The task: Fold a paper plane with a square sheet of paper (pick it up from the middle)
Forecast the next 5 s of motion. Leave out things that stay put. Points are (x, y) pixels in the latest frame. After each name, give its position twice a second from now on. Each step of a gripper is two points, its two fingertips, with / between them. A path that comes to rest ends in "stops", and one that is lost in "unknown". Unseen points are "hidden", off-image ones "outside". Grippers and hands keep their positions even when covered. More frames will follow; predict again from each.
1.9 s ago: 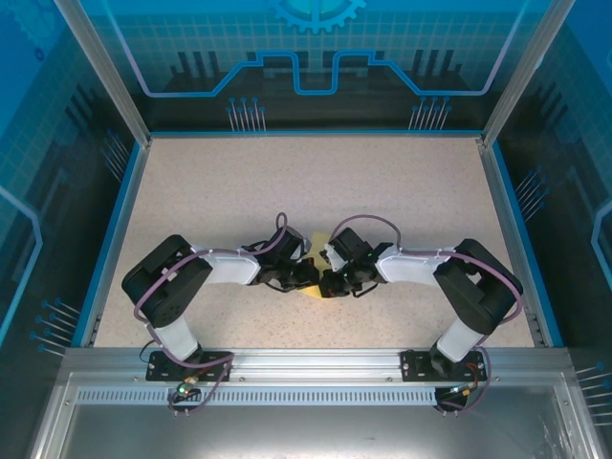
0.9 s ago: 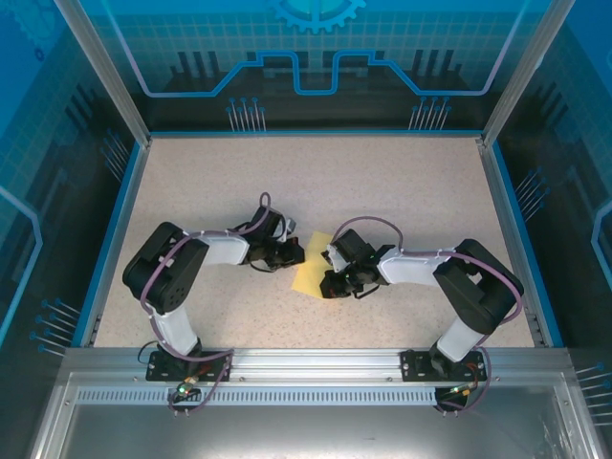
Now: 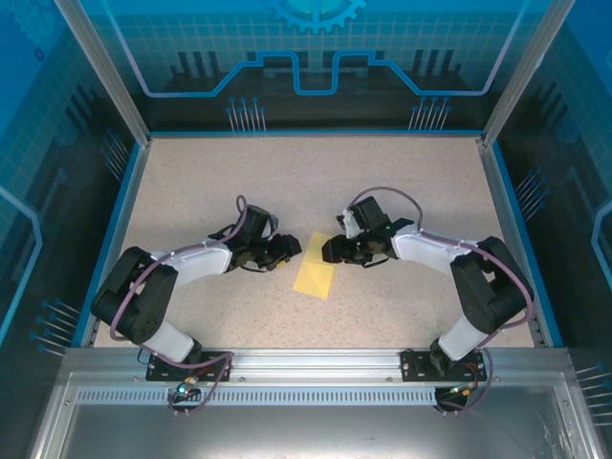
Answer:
yellow folded paper: (318, 265) (318, 265) (320, 258) (320, 260) (320, 261) (320, 256) (293, 238) (261, 221) (284, 224) (309, 234) (306, 241)
robot's left gripper: (288, 259)/(300, 252) (297, 267)/(308, 260) (304, 269)/(314, 261) (310, 272)/(319, 266) (317, 268)/(321, 265) (319, 262)/(319, 262) (302, 228)/(302, 228) (276, 224)/(276, 224) (291, 238)/(291, 238) (302, 249)/(302, 249) (305, 252)/(313, 258)
robot's right gripper: (325, 257)/(338, 258) (325, 267)/(332, 268) (330, 264)/(331, 264) (331, 266)/(334, 267) (336, 254)/(350, 257) (347, 247)/(372, 250) (367, 237)/(398, 244) (378, 243)/(410, 253) (394, 248)/(426, 262) (400, 249)/(431, 265) (400, 249)/(431, 265)

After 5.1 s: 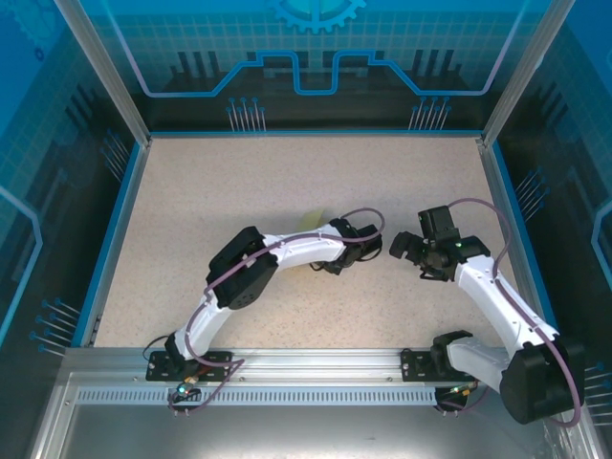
yellow folded paper: (306, 243) (307, 248) (307, 250) (306, 250) (326, 260) stops
robot's left gripper: (309, 251)/(321, 259) (299, 230)/(328, 232) (235, 246)/(265, 231) (226, 251)/(254, 234) (245, 249)/(271, 232) (310, 256)/(317, 253) (317, 260)/(320, 259) stops
robot's right gripper: (399, 249)/(430, 265) (386, 246)/(411, 257) (301, 242)/(311, 241) (283, 255)/(293, 253) (314, 276)/(323, 271) (341, 258)/(363, 262) (346, 269)/(367, 278) (342, 275)/(359, 284) (340, 284)/(354, 291) (337, 280)/(348, 285) (332, 271)/(343, 277)

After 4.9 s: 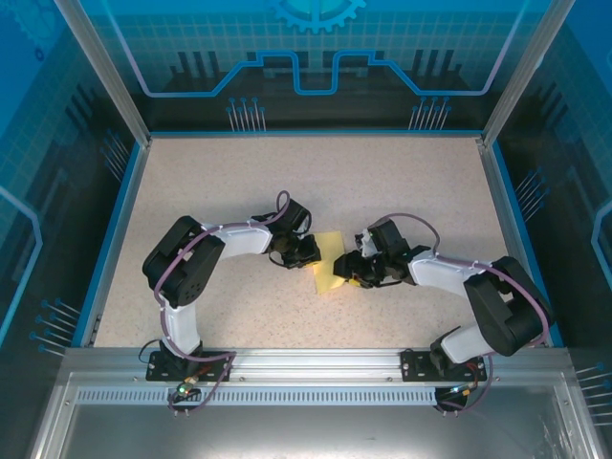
robot's right gripper: (333, 273)/(344, 279) (332, 270)/(343, 275) (342, 281)/(347, 284) (347, 279)/(347, 279) (333, 269)/(333, 270) (328, 269)/(328, 270) (327, 269)/(327, 269) (325, 269)/(326, 269) stops

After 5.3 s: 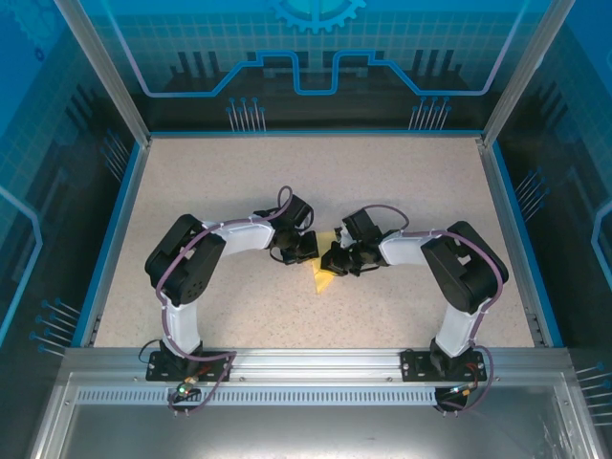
robot's left gripper: (314, 259)/(314, 258) (314, 259)/(314, 258) (314, 259)/(314, 258) (302, 249)/(303, 249) (295, 248)/(296, 248) (310, 254)/(310, 254) (318, 266)/(318, 266) (315, 267)/(316, 267) stops
robot's right gripper: (321, 269)/(322, 269) (322, 269)/(322, 269) (323, 268)/(323, 269) (317, 266)/(324, 269) (316, 265)/(324, 269) (322, 269)/(324, 270) (323, 269)/(324, 269) (324, 269)/(324, 269) (332, 273)/(332, 273) (341, 260)/(341, 260) (333, 264)/(333, 264)

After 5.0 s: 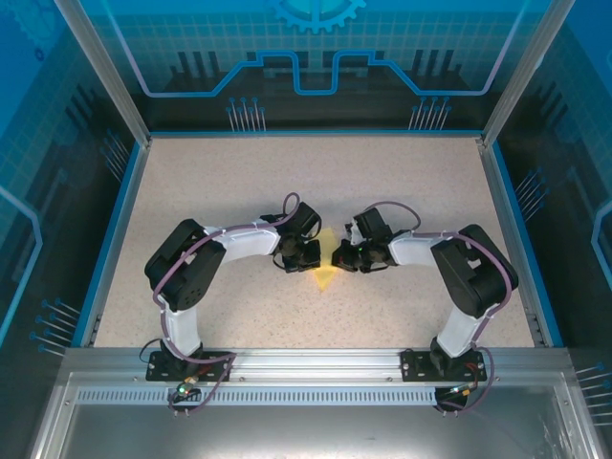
robot's right gripper: (333, 264)/(333, 264) (348, 250)/(348, 250) (334, 256)/(334, 256) (358, 247)/(358, 247) (339, 270)/(339, 270) (329, 272)/(329, 272) (326, 278)/(326, 278) (326, 283)/(326, 283) (321, 287)/(321, 287) stops

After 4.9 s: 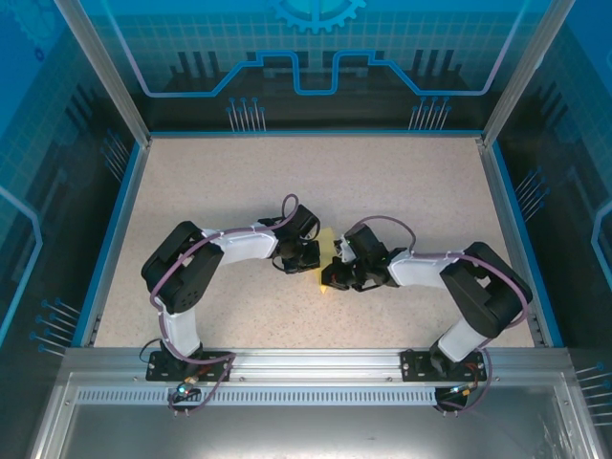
robot's left gripper: (313, 267)/(313, 267) (313, 267)/(313, 267) (313, 267)/(313, 267) (312, 267)/(312, 267) (312, 267)/(312, 267) (312, 267)/(312, 267) (312, 267)/(312, 267) (311, 266)/(311, 266) (312, 265)/(313, 265) (317, 287)/(317, 287) (317, 285)/(317, 285)
robot's right gripper: (321, 282)/(321, 282) (320, 288)/(320, 288) (320, 274)/(320, 274) (322, 281)/(322, 281) (330, 278)/(330, 278) (330, 271)/(330, 271) (342, 272)/(342, 272) (330, 259)/(330, 259) (337, 272)/(337, 272) (335, 268)/(335, 268) (326, 277)/(326, 277)

